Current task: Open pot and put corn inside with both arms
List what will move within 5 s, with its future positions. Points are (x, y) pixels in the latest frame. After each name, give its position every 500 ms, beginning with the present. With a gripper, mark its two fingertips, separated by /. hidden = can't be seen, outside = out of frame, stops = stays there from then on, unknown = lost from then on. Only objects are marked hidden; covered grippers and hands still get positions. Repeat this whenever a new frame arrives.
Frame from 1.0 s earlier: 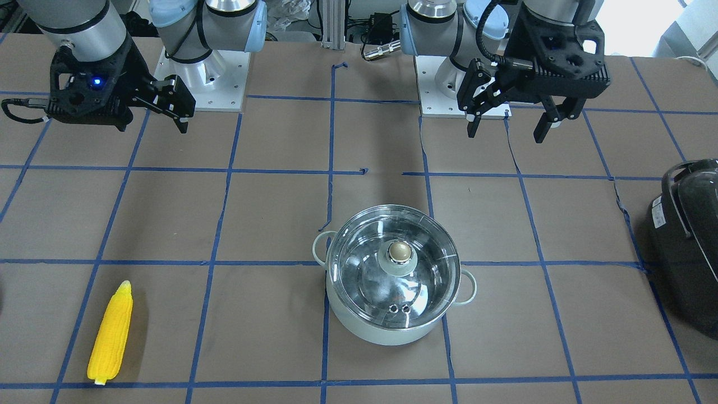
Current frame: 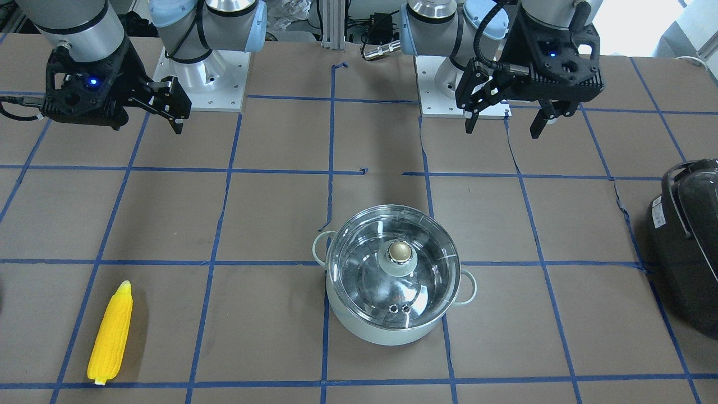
glass pot lid: (394, 265) (394, 265) (394, 265) (394, 265) (394, 265) (394, 265) (394, 265) (394, 265) (394, 265) (412, 262) (454, 262)
robot's left gripper: (529, 136)/(470, 132) (526, 140)/(468, 135) (527, 141)/(468, 136) (532, 149)/(472, 145) (487, 192)/(430, 191) (439, 242)/(387, 246) (421, 253)/(372, 258) (418, 256)/(373, 260) (407, 258)/(382, 260) (421, 251)/(395, 254) (525, 243)/(500, 246)
robot's right gripper: (179, 130)/(122, 126) (177, 131)/(120, 127) (177, 133)/(120, 127) (177, 133)/(120, 128) (174, 138)/(117, 132) (174, 138)/(117, 133) (169, 143)/(111, 137) (144, 173)/(87, 164) (126, 239)/(70, 230) (125, 288)/(71, 283) (120, 323)/(68, 321)

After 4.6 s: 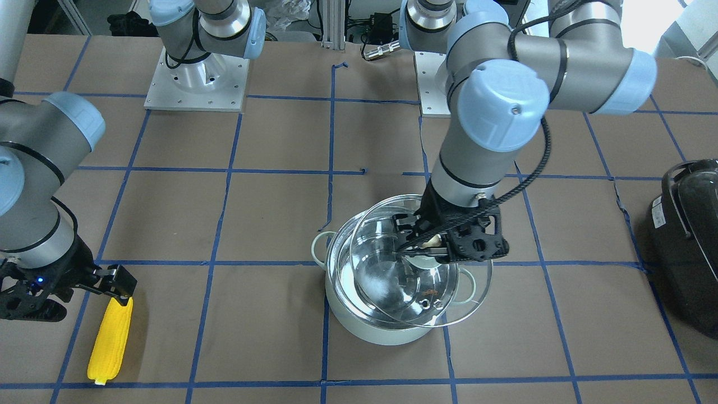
yellow corn cob: (111, 333) (112, 333) (113, 333) (121, 331) (193, 314) (264, 297) (326, 283) (348, 280) (370, 277) (379, 276) (378, 276)
glass pot lid: (421, 260) (466, 262) (511, 264) (552, 266) (553, 268) (554, 270) stops
robot's left gripper: (438, 249)/(411, 252) (558, 243)/(535, 246) (595, 259)/(574, 261) (566, 261)/(545, 262) (568, 267)/(547, 268) (572, 267)/(552, 268) (571, 267)/(551, 268) (573, 265)/(549, 267) (585, 259)/(549, 264) (581, 225)/(540, 232) (541, 177)/(492, 183)
robot's right gripper: (124, 299)/(71, 295) (120, 326)/(69, 325) (132, 337)/(86, 337) (133, 340)/(100, 340) (114, 346)/(90, 345) (215, 325)/(189, 322) (346, 282)/(325, 282) (390, 277)/(371, 278) (406, 270)/(364, 271) (381, 264)/(327, 266) (264, 230)/(203, 225)

